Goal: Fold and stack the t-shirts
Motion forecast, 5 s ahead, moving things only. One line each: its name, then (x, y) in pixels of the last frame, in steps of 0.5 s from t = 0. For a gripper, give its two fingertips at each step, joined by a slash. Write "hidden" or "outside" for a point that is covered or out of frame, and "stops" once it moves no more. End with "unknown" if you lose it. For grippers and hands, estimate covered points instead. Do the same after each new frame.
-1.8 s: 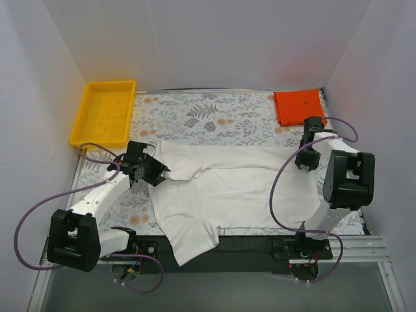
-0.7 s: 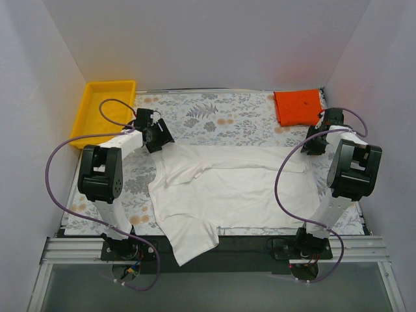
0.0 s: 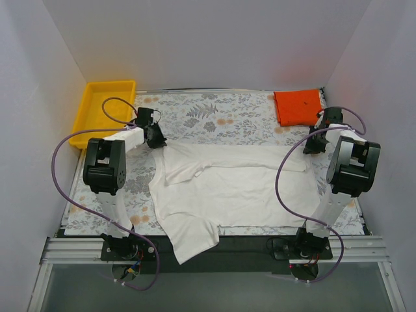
white t-shirt: (228, 190) (227, 187) (226, 186) (227, 180) stops
robot's left gripper: (163, 145)/(165, 144) (159, 143)/(161, 142) (159, 143)/(161, 142) (159, 138)/(161, 137) (155, 138)/(166, 132) (147, 143)/(163, 133) (151, 172)/(167, 162) stops
robot's right gripper: (304, 152)/(307, 153) (308, 148)/(314, 149) (302, 144)/(307, 146) (307, 141)/(308, 141) (308, 139)/(314, 141) (306, 149)/(310, 151) (303, 153)/(307, 156) (302, 153)/(305, 155) (309, 153)/(310, 153) (308, 154)/(314, 157) (302, 159)/(307, 164)

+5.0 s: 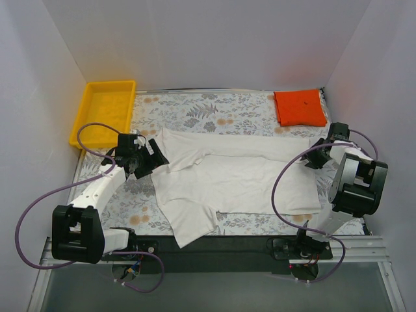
robot's left gripper: (152, 171)/(168, 162) (152, 171)/(168, 162) (152, 171)/(168, 162) (152, 171)/(168, 162) (152, 173)/(168, 164) (152, 176)/(168, 166) (155, 168)/(169, 160) (158, 165)/(171, 157) (159, 167)/(172, 159) stops
robot's right gripper: (302, 160)/(306, 165) (304, 160)/(307, 165) (307, 155)/(310, 161) (309, 158)/(309, 159) (311, 160)/(312, 161) (305, 157)/(313, 161) (240, 140)/(244, 141) (205, 154)/(210, 156) (199, 159)/(204, 161) (197, 159)/(202, 162) (198, 160)/(199, 161)

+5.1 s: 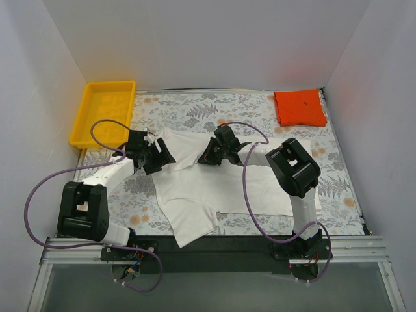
robot's left gripper: (162, 168)/(175, 161) (162, 168)/(175, 161) (162, 168)/(175, 161) (163, 169)/(176, 162) (165, 171)/(178, 164) (169, 169)/(176, 166) (176, 164)/(178, 163) (180, 158)/(182, 156) (179, 150)/(181, 149) stops
robot's right gripper: (198, 161)/(199, 161) (200, 159)/(200, 159) (200, 154)/(205, 155) (201, 154)/(206, 155) (200, 156)/(203, 156) (201, 156)/(202, 156) (201, 155)/(205, 155) (201, 157)/(206, 156) (198, 159)/(202, 156) (192, 159)/(196, 156) (193, 161)/(196, 158)

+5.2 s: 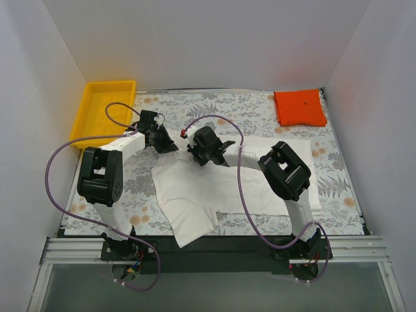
robot's left gripper: (176, 149)/(178, 148) (175, 151)/(177, 150) (173, 154)/(174, 153) (174, 170)/(176, 168) (175, 173)/(176, 171) (174, 171)/(176, 170) (174, 174)/(177, 171) (167, 155)/(176, 148) (171, 144)/(175, 141) (168, 136)/(171, 134) (161, 135)/(168, 130)
robot's right gripper: (195, 160)/(196, 159) (199, 161)/(200, 160) (201, 161)/(201, 161) (203, 164)/(204, 163) (205, 166)/(206, 165) (207, 163)/(207, 162) (207, 165)/(208, 163) (227, 153)/(233, 147) (278, 150)/(288, 152) (298, 149)/(306, 152) (300, 141)/(310, 144)

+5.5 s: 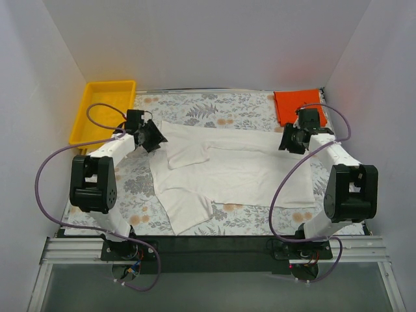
robot's left gripper: (160, 146)/(167, 140) (167, 165)/(177, 157) (173, 166)/(183, 158) (177, 169)/(183, 162) (181, 168)/(182, 166) (172, 173)/(181, 163) (205, 147)/(217, 147) (206, 154)/(214, 156) (206, 155)/(214, 157) (207, 157)/(210, 158) (212, 154)/(218, 156)
robot's right gripper: (280, 148)/(289, 151) (268, 155)/(277, 156) (267, 156)/(276, 157) (267, 157)/(275, 158) (265, 156)/(273, 158) (266, 156)/(274, 157) (274, 152)/(283, 153) (275, 154)/(283, 155) stops

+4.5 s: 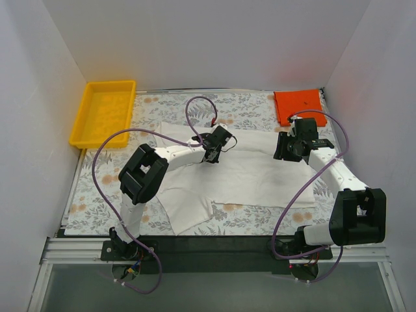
white t-shirt: (226, 171) (226, 171) (226, 171) (227, 169) (228, 162) stops
robot's left gripper: (207, 157)/(210, 158) (212, 155)/(218, 156) (194, 143)/(207, 143) (163, 136)/(172, 133) (167, 126)/(177, 122) (154, 148)/(166, 142) (154, 175)/(163, 170) (156, 179)/(164, 174) (157, 178)/(160, 177) (156, 179)/(158, 178) (156, 181)/(158, 180)
robot's right gripper: (275, 156)/(283, 158) (275, 157)/(284, 157) (278, 152)/(286, 153) (292, 152)/(299, 155) (294, 140)/(303, 143) (302, 150)/(317, 156) (297, 182)/(312, 189) (297, 186)/(312, 194) (298, 191)/(312, 199) (306, 194)/(316, 202) (309, 192)/(316, 198)

